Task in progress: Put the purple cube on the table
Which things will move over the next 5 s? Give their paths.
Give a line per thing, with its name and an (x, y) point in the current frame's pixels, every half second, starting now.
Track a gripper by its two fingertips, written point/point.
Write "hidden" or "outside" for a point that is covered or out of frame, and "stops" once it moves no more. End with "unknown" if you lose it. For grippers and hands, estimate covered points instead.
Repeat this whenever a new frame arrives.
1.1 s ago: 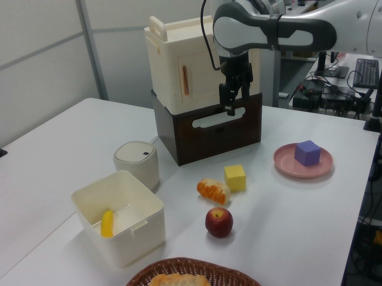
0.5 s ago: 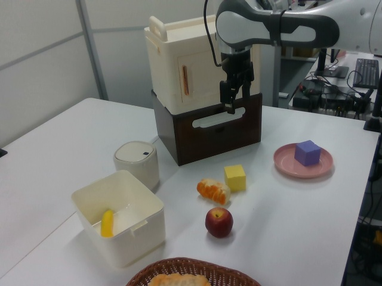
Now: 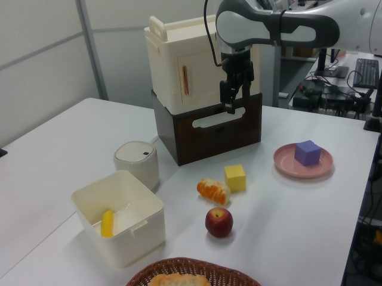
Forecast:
purple cube: (307, 153) (307, 153) (307, 153) (307, 153) (307, 153) (307, 153) (307, 153) (307, 153) (307, 153) (303, 146) (282, 149)
gripper: (246, 99)/(232, 113) (246, 99)/(232, 113) (251, 101)/(240, 115) (272, 106)/(268, 119) (293, 115)/(295, 125) (302, 122)/(307, 132) (306, 133)/(312, 142) (309, 141)/(315, 149) (307, 146)/(314, 154) (306, 141)/(310, 146) (281, 143)/(286, 148)

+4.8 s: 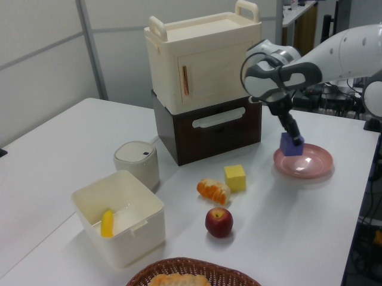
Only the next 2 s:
purple cube: (292, 144) (264, 158) (262, 182) stops
gripper: (295, 139)/(300, 144) (266, 152)/(270, 159) (250, 147)/(257, 158) (241, 123)/(247, 136) (232, 117)/(229, 134)

